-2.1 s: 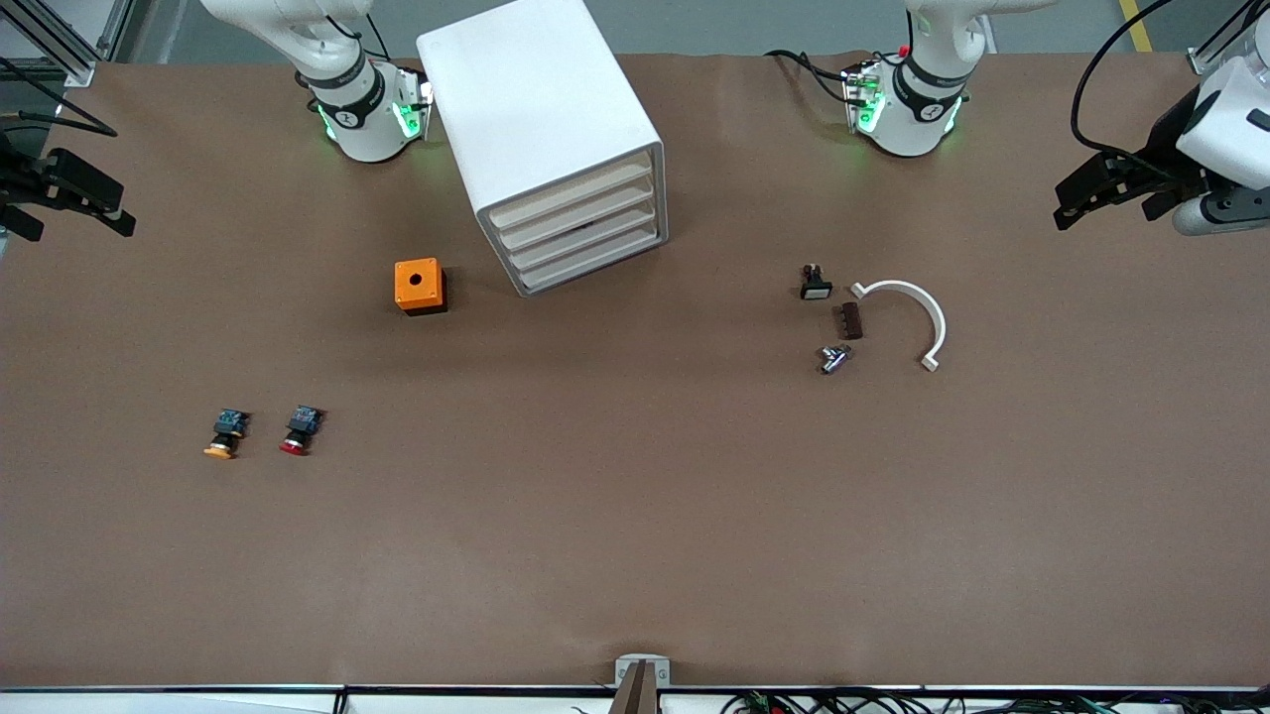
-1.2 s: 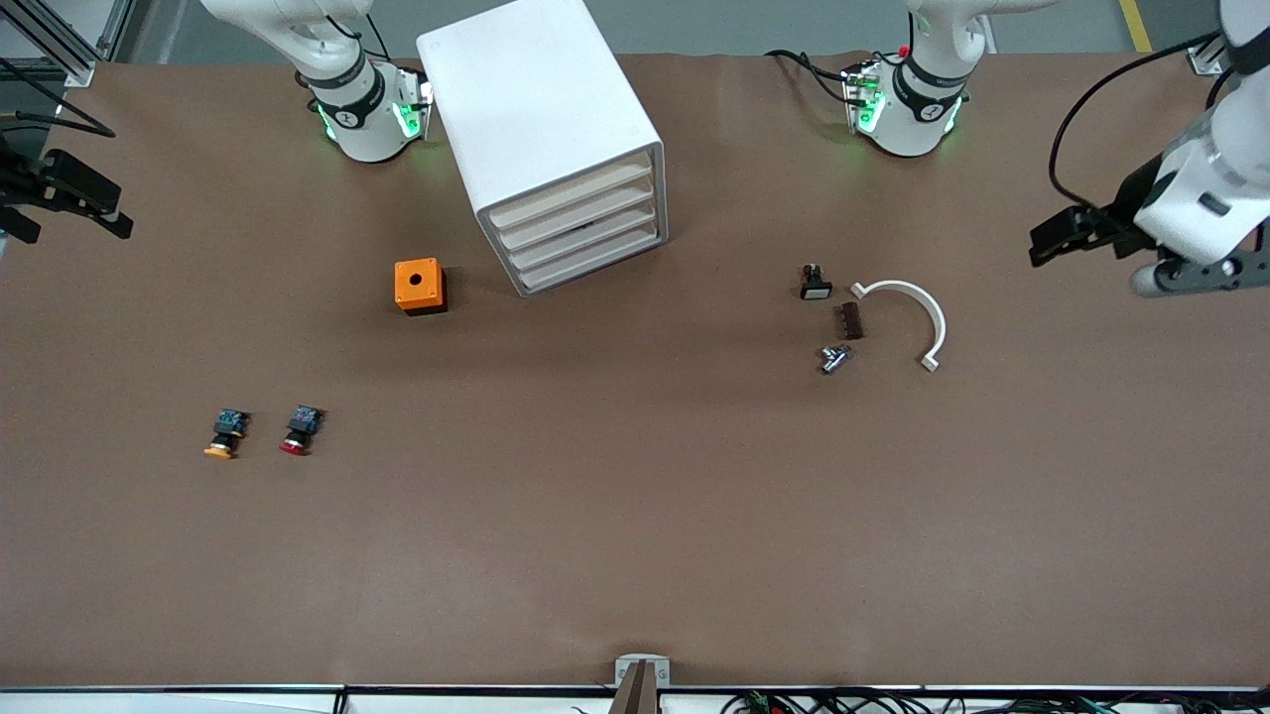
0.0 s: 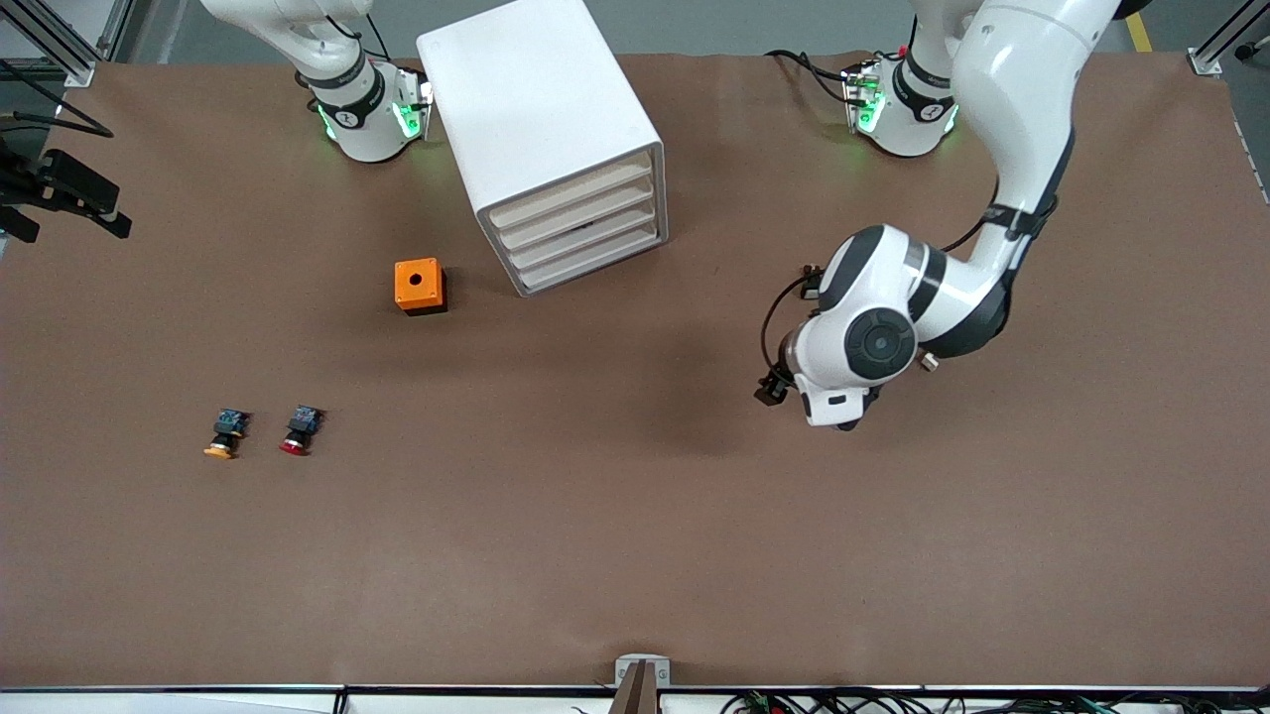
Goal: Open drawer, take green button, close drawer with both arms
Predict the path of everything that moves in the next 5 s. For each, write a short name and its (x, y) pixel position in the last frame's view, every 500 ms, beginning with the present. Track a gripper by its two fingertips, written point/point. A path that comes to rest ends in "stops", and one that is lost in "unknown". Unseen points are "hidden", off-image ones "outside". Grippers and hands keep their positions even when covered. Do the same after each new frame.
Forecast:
white drawer: (556, 198) (556, 198) (556, 198) (556, 198) (563, 211) (573, 228) (583, 245) (597, 273) stops
robot's left gripper: (766, 383)/(798, 337) (712, 366)/(720, 314) (662, 323)/(657, 276) (631, 268)/(625, 240) (609, 243)/(604, 222) (604, 231)/(603, 225) (629, 283)/(627, 277) (656, 330)/(655, 315) (711, 390)/(707, 340) (781, 443)/(778, 384) (826, 455)/(837, 392)
robot's right gripper: (40, 235)/(125, 231) (41, 234)/(126, 230) (41, 233)/(126, 229) (40, 233)/(126, 229) (39, 233)/(124, 230) (36, 233)/(120, 231) (95, 302)/(172, 301) (158, 306)/(218, 330) (381, 304)/(427, 343) (520, 274)/(554, 320) (586, 289)/(611, 333)

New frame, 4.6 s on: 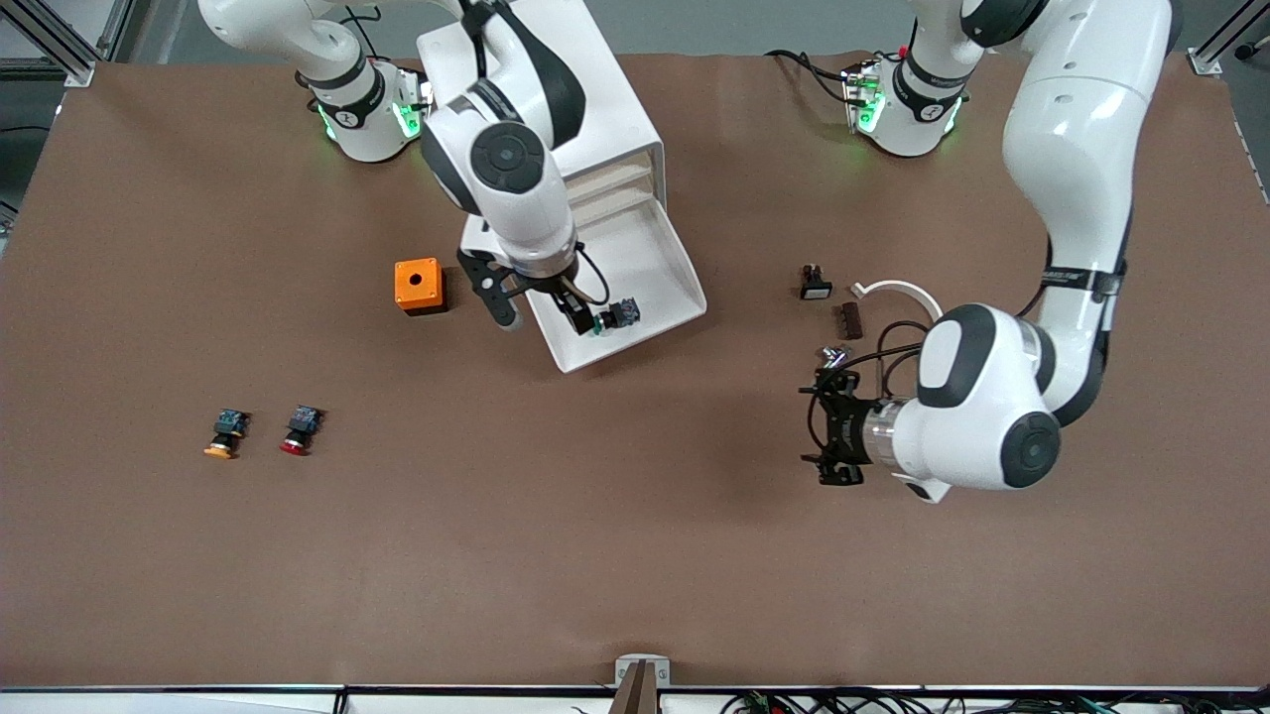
white drawer: (597, 276) (597, 276) (597, 276) (597, 276) (597, 276) (584, 251) (571, 227) (562, 210) (556, 198) stops
green push button: (613, 315) (613, 315) (613, 315) (613, 319) (584, 333) (457, 376) (374, 405) stops
robot's left gripper: (803, 454)/(801, 393) (816, 445)/(836, 386) (769, 411)/(811, 368) (708, 394)/(752, 359) (669, 373)/(711, 340) (636, 358)/(674, 325) (600, 307)/(635, 273) (585, 277)/(618, 243) (596, 303)/(628, 265) (679, 381)/(713, 336) (819, 398)/(866, 355)
robot's right gripper: (544, 278)/(575, 324) (591, 289)/(616, 333) (603, 284)/(625, 328) (618, 308)/(629, 328) (581, 316)/(595, 336) (415, 352)/(438, 364) (366, 398)/(389, 402) (353, 408)/(375, 410) (358, 403)/(380, 405) (343, 401)/(389, 406) (282, 393)/(337, 398)

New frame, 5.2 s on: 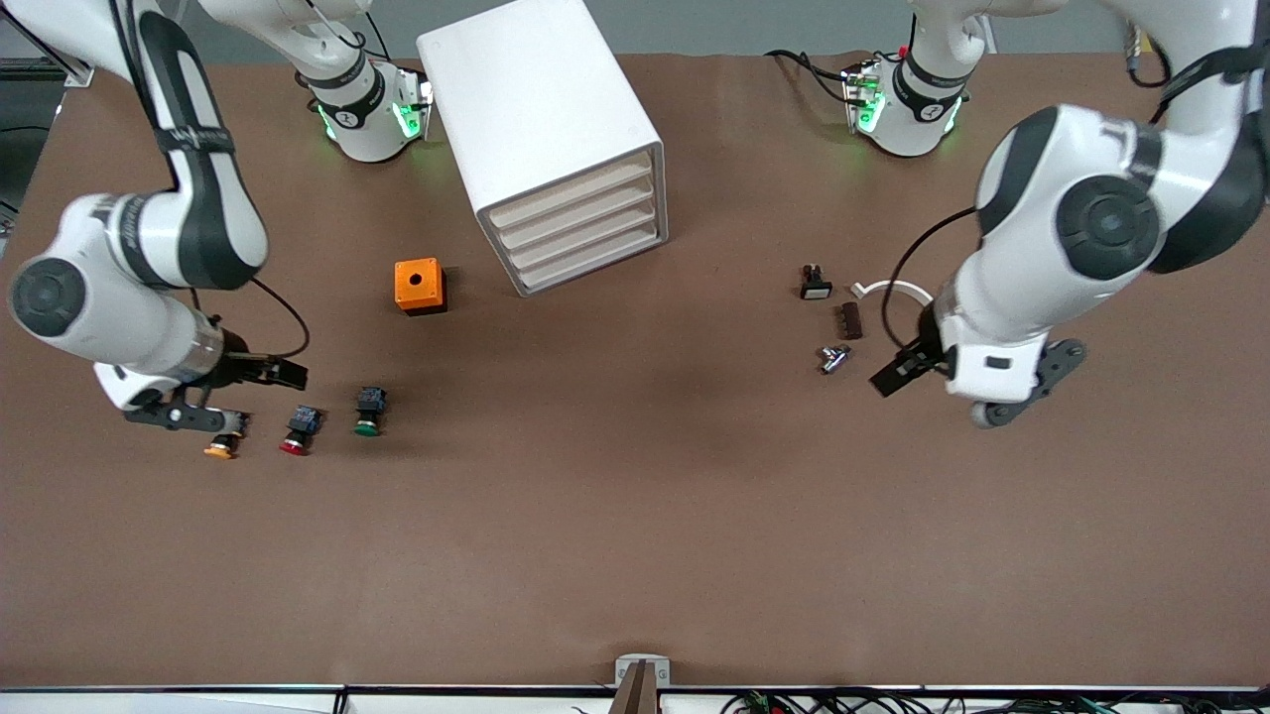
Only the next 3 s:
robot's left gripper: (885, 381)/(938, 340) (1021, 315)/(1092, 286) (1097, 248)/(1182, 231) (1068, 223)/(1153, 213) (1065, 214)/(1150, 206) stops
robot's right gripper: (242, 376)/(299, 383) (170, 315)/(234, 324) (115, 281)/(187, 289) (75, 277)/(149, 283) (50, 266)/(126, 273) (72, 252)/(150, 255) (69, 243)/(148, 245)

